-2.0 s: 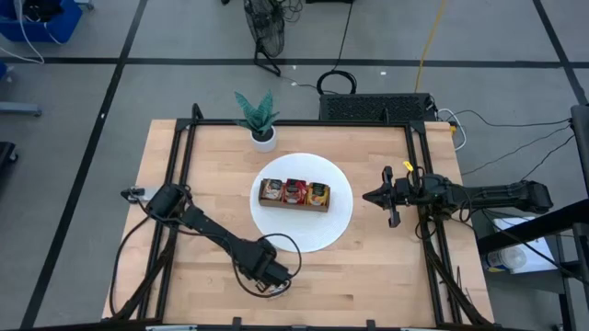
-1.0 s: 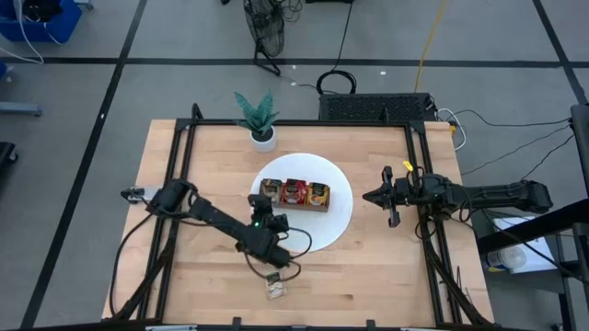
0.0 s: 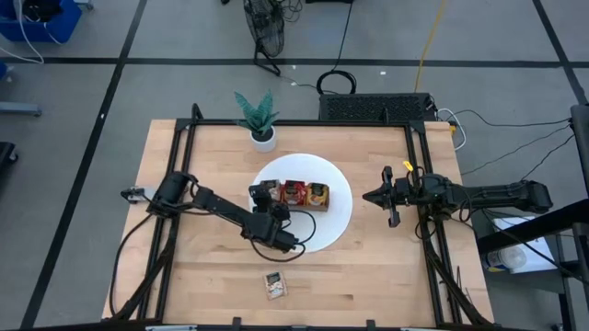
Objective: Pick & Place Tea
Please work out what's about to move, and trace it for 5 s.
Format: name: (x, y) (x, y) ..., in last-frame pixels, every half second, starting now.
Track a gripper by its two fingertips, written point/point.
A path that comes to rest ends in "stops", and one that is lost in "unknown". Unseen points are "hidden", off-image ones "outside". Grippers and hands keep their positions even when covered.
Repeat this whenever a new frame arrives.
robot's left gripper: (266, 191)/(268, 200) (263, 187)/(268, 199) (274, 207)/(274, 208) (270, 206)/(270, 206) (270, 205)/(270, 206) (272, 216)/(272, 216) (278, 289)/(275, 300) (277, 292)/(277, 303) (276, 284)/(279, 296) (272, 285)/(275, 295) (270, 286)/(270, 287)

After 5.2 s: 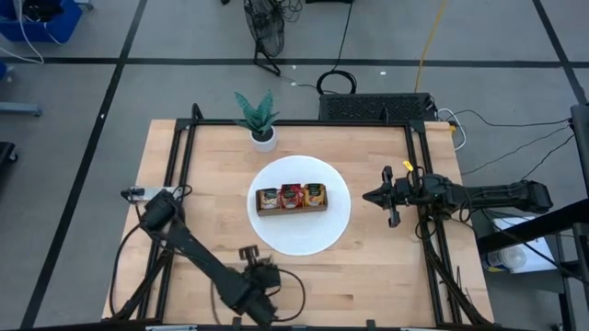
robot's left gripper: (264, 267)/(264, 268) (271, 209)/(271, 210) (270, 198)/(270, 199) (268, 198)/(269, 202) (265, 198)/(269, 207) (264, 194)/(269, 204) (262, 193)/(267, 203) (272, 213)/(274, 227) (244, 190)/(243, 203) (229, 182)/(228, 194) (231, 177)/(232, 188)

